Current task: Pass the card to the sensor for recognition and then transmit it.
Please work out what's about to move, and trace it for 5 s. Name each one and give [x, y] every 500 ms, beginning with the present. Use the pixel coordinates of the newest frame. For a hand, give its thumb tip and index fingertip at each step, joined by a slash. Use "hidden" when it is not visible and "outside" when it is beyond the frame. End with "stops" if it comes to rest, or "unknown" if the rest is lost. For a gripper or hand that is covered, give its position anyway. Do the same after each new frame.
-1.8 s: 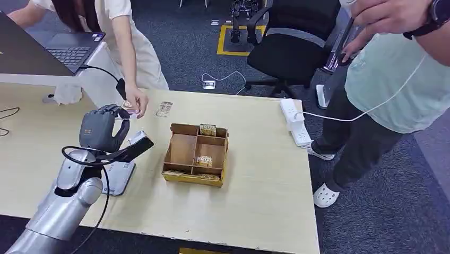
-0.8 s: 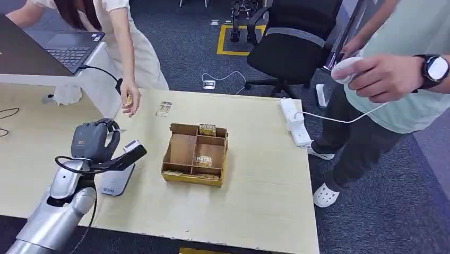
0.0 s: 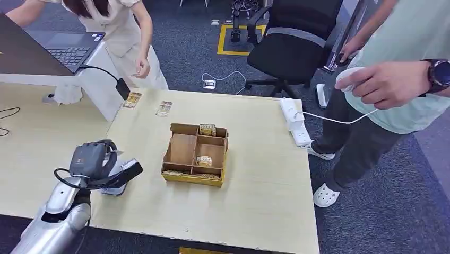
white ID card: [113, 156] [113, 165] [112, 172] [109, 174] [106, 152] [104, 130] [106, 102] [116, 81] [98, 32] [89, 38] [106, 41]
white handheld controller: [353, 79] [355, 89] [360, 96] [361, 98] hidden hidden hidden hidden hidden hidden [406, 3]
robot hand: [115, 154]/[114, 147] [115, 163]/[114, 156] [115, 171]/[115, 164] [112, 175]/[114, 167] [109, 153]/[109, 146] [105, 132]/[104, 126] [104, 105]/[103, 100] [115, 108]/[92, 74] [137, 147]/[134, 103] [118, 179]/[136, 136] [134, 188]/[153, 149]
woman's hand: [137, 72]/[135, 76] [135, 75]/[137, 80] [134, 77]/[138, 83] [134, 75]/[138, 81] [134, 56]/[136, 61] [119, 68]/[130, 82] [111, 94]/[114, 106] [114, 78]/[112, 86] [96, 27]/[93, 30] [94, 32]/[97, 34] [113, 37]/[117, 40]
man's right-side hand with watch: [355, 70]/[335, 86] [357, 79]/[338, 96] [361, 87]/[343, 104] [364, 82]/[348, 98] [369, 27]/[360, 36] [354, 1]/[347, 5] [338, 0]/[329, 2] [368, 0]/[361, 2] outside [433, 0]/[427, 3] [410, 1]/[406, 9]

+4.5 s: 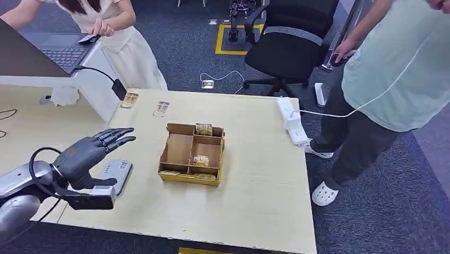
white ID card: [89, 39] [108, 41] [122, 65] [137, 88] [143, 98] stops
yellow hotel card: [172, 173] [172, 173] [172, 173] [172, 173] [172, 173] [172, 173] [172, 173] [172, 173] hidden [164, 177] [139, 148]
white handheld controller: hidden [406, 3] [385, 14] [364, 26] [352, 33] [347, 39] [344, 44] [344, 49] [345, 53] hidden hidden
robot hand: [117, 181]/[136, 138] [136, 189]/[155, 149] [152, 194]/[166, 154] [169, 200]/[178, 159] [175, 200]/[182, 160] [174, 198]/[180, 157] [169, 195]/[175, 155] [167, 190]/[171, 157] [167, 183]/[170, 171] [165, 181]/[167, 174] [137, 149]/[136, 142]
woman's hand: [94, 32]/[97, 34] [115, 37]/[118, 41] [124, 55]/[130, 60] [134, 72]/[141, 79] [138, 79]/[145, 87] [138, 79]/[145, 87] [139, 78]/[143, 85] [139, 78]/[143, 85] [139, 78]/[143, 85] [143, 76]/[146, 81] [137, 49]/[137, 55]
man's right-side hand with watch: [433, 0]/[427, 3] [409, 1]/[405, 9] [389, 9]/[380, 19] [369, 16]/[355, 28] [358, 22]/[341, 36] [353, 28]/[336, 42] [350, 33]/[332, 49] [350, 38]/[334, 54] [352, 43]/[336, 59] [390, 15]/[381, 23] outside

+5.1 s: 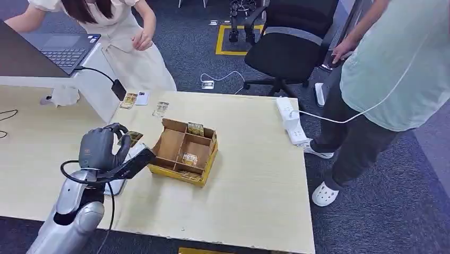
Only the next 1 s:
yellow hotel card: [131, 139] [106, 102] [105, 87]
robot hand: [127, 139]/[126, 131] [101, 104]/[99, 96] [103, 90]/[99, 82]
woman's hand: [134, 40]/[134, 48] [115, 67]/[137, 82] [112, 79]/[111, 88]

